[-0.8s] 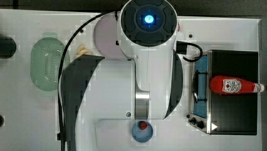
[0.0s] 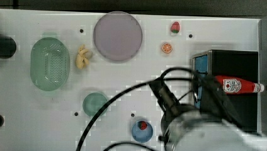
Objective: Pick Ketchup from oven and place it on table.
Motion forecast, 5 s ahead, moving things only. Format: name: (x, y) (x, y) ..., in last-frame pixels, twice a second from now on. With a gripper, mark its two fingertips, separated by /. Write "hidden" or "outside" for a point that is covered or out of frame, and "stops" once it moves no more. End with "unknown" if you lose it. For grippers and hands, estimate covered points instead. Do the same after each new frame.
red ketchup bottle: (236, 86) (236, 86) (236, 86) (235, 86) (232, 82) (231, 75) (231, 70) hidden hidden (148, 77) (145, 81)
gripper: (179, 118)/(160, 87) (201, 106)/(190, 79) (246, 105)/(245, 81) (242, 101)/(243, 79) (228, 90)/(228, 76) (237, 85)/(236, 67) (183, 64)/(174, 45) (141, 74)/(130, 60) (147, 92)/(139, 81) (147, 92)/(137, 79) (144, 92)/(132, 76)

